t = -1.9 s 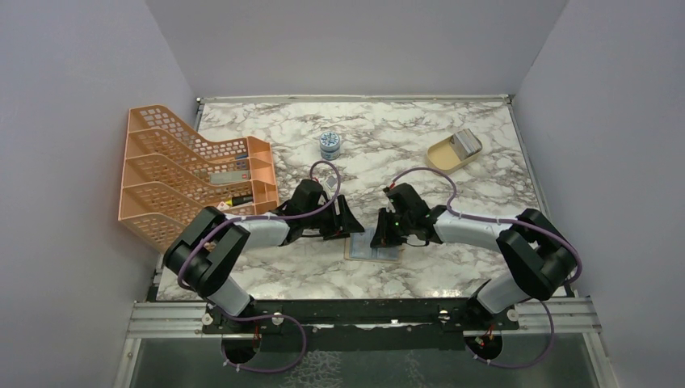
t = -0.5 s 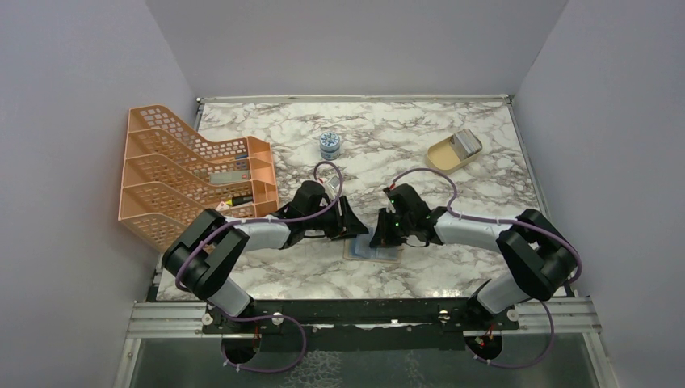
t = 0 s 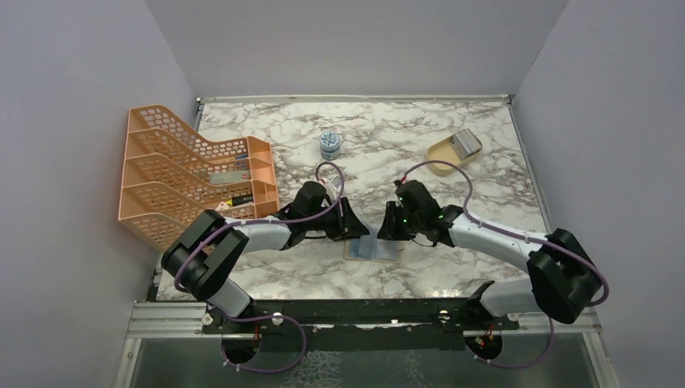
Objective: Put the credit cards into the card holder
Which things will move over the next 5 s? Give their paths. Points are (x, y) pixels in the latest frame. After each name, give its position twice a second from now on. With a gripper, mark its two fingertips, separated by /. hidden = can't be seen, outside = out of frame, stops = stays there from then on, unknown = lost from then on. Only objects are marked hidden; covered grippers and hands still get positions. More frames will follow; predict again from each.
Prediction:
robot's left gripper: (362, 234)/(369, 231) (377, 237)/(385, 235) (375, 239)/(383, 237) (350, 223)/(372, 225) (323, 211)/(351, 221) (309, 211)/(338, 224) (306, 209)/(335, 222) (306, 208)/(335, 222) (306, 208)/(334, 221) (301, 206)/(330, 217) (307, 211)/(333, 222)
robot's right gripper: (379, 235)/(384, 236) (399, 209)/(405, 210) (397, 206)/(404, 207) (391, 191)/(400, 191) (424, 149)/(438, 148) (452, 142)/(464, 139) (457, 142)/(468, 138) (461, 141)/(470, 137) (463, 140)/(467, 138) (460, 140)/(461, 140) (447, 137)/(448, 137)

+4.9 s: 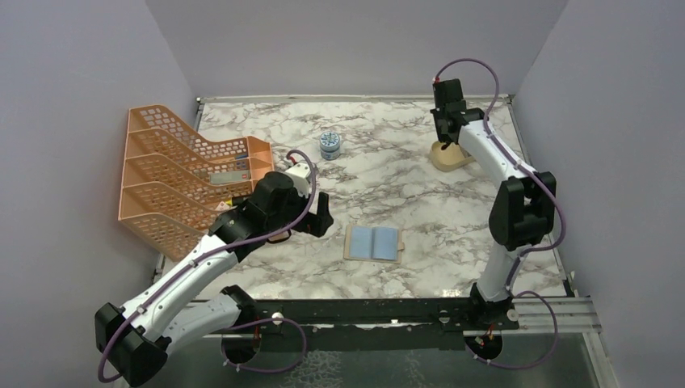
silver credit card: hidden (415, 174) (387, 195) (379, 204) (377, 212) (369, 223) (362, 235) (362, 243) stops
robot's left gripper: (305, 209)/(332, 220) (327, 209)/(347, 216) (359, 210)/(367, 209) (367, 206)/(372, 206) (370, 207)/(370, 207) (363, 219)/(363, 219) (358, 230)/(358, 230) (356, 236)/(356, 236) (358, 238)/(358, 238) stops
robot's right gripper: (450, 136)/(451, 136) (416, 171)/(417, 171) (392, 196)/(392, 196) (389, 202)/(389, 202) (388, 210)/(388, 210) (391, 222)/(395, 223) (390, 235)/(399, 237) stops

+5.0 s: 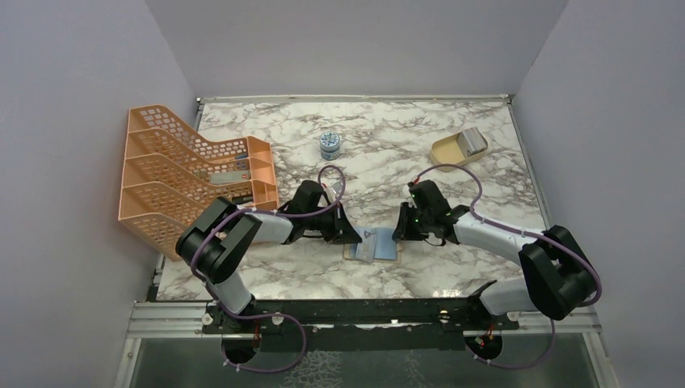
silver credit card: (366, 245) (367, 245) (368, 243) (369, 243) (369, 242) (371, 243) (374, 243) (375, 243) (377, 243) stops
robot's left gripper: (362, 239)/(362, 239) (362, 239)/(362, 239) (364, 236)/(364, 236) (364, 234)/(364, 234) (363, 236)/(363, 236) (366, 238)/(366, 238) (368, 238)/(368, 238) (368, 237)/(368, 237) (369, 240)/(373, 238) stops

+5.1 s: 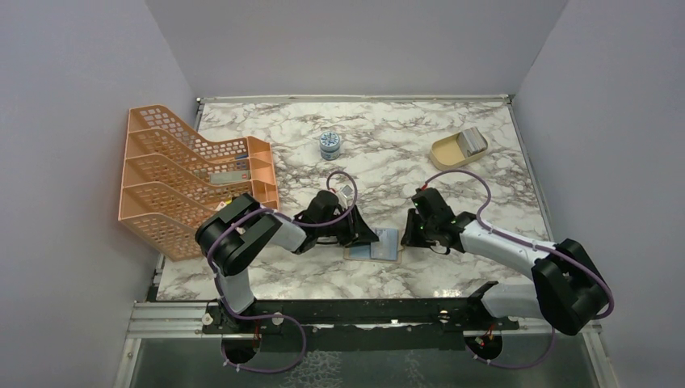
robot's left gripper: (373, 240)/(378, 238) (377, 240)/(382, 238) (376, 240)/(383, 238) (367, 232)/(382, 228) (343, 217)/(369, 220) (322, 219)/(349, 232) (315, 216)/(341, 229) (311, 214)/(337, 225) stops
robot's right gripper: (402, 242)/(407, 242) (400, 242)/(404, 242) (401, 242)/(406, 242) (407, 216)/(414, 216) (424, 168)/(433, 167) (452, 147)/(462, 145) (460, 140)/(471, 137) (465, 138)/(475, 134) (467, 136)/(473, 133) (467, 136)/(469, 135) (464, 138)/(465, 137)

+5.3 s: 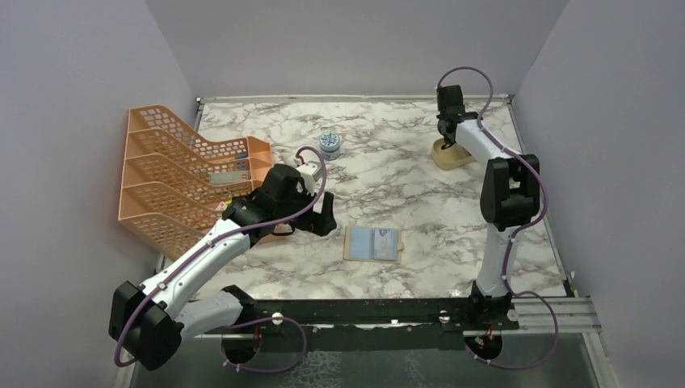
silver credit card: hidden hidden hidden hidden (377, 236) (379, 245) (377, 245) (376, 244) (374, 244) (367, 245) (365, 246)
robot's left gripper: (309, 215)/(335, 225) (317, 223)/(338, 230) (336, 235)/(336, 235) (340, 242)/(340, 242) (348, 243)/(348, 243) (347, 250)/(347, 250) (345, 253)/(345, 253) (346, 256)/(346, 256) stops
robot's right gripper: (463, 138)/(464, 138) (456, 145)/(457, 145) (435, 159)/(436, 159) (393, 196)/(394, 196) (383, 231)/(383, 231) (385, 240)/(386, 240) (384, 240)/(385, 240) (382, 236)/(383, 236) (382, 236)/(382, 236) (374, 239)/(375, 239) (367, 241)/(369, 242)

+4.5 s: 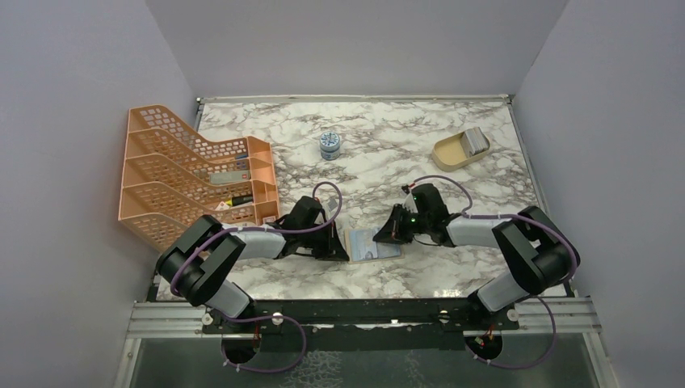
tan card holder with blue sleeves: (375, 243) (375, 244) (376, 245) (375, 246) (372, 246) (369, 247) (362, 239) (355, 236) (350, 237) (345, 238) (344, 238)
silver credit card: (387, 242) (388, 243) (389, 244) (388, 245) (384, 246) (381, 247) (372, 241) (364, 239) (359, 240) (355, 241) (353, 241)
silver credit card: (367, 245) (365, 246) (363, 247) (362, 247) (360, 247) (358, 247) (351, 237) (343, 234) (339, 235) (335, 235) (333, 236)
robot's left gripper: (349, 258)/(349, 258) (349, 259)/(349, 259) (344, 254)/(352, 253) (338, 246)/(356, 244) (339, 242)/(357, 240) (349, 243)/(357, 240) (348, 235)/(348, 235) (332, 228)/(333, 228) (329, 229)/(329, 229) stops
robot's right gripper: (374, 239)/(375, 239) (367, 241)/(369, 242) (368, 238)/(376, 240) (381, 233)/(397, 235) (383, 237)/(399, 239) (378, 241)/(392, 242) (376, 240)/(389, 238) (374, 219)/(381, 208) (367, 238)/(369, 227) (367, 246)/(368, 235) (366, 251)/(366, 239)

